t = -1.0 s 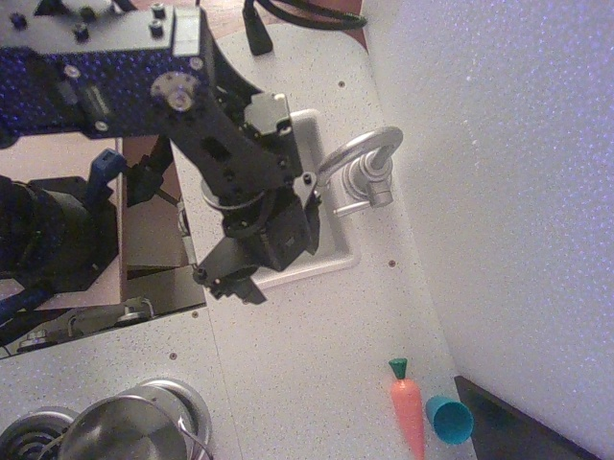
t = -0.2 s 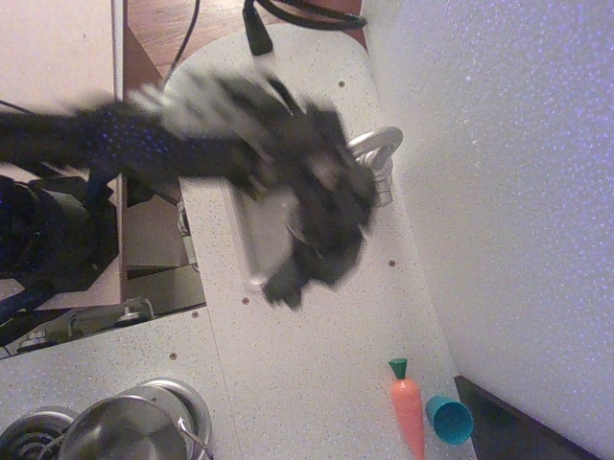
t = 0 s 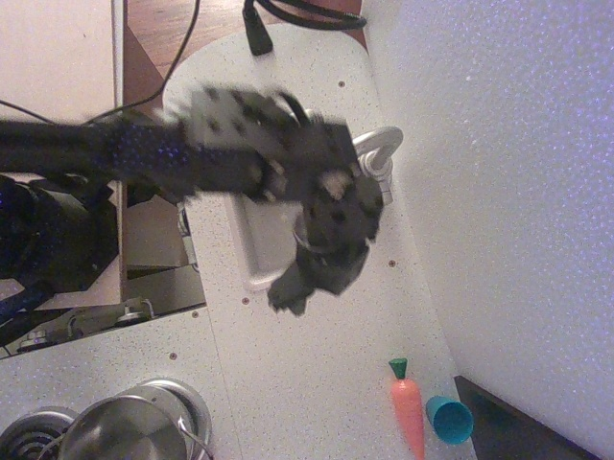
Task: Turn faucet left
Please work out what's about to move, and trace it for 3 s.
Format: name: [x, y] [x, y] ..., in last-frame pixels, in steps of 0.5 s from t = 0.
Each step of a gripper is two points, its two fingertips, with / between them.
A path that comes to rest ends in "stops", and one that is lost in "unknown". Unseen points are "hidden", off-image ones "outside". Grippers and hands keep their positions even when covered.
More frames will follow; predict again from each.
silver faucet: [365, 169] [365, 165] [367, 153] [371, 145] [374, 139] stops
black robot gripper: [345, 225]/[338, 214] [336, 199]/[328, 189] [338, 140]/[328, 130] [349, 119]/[339, 110] [366, 121]/[356, 111] [358, 104]/[349, 94] [303, 77]/[293, 67]

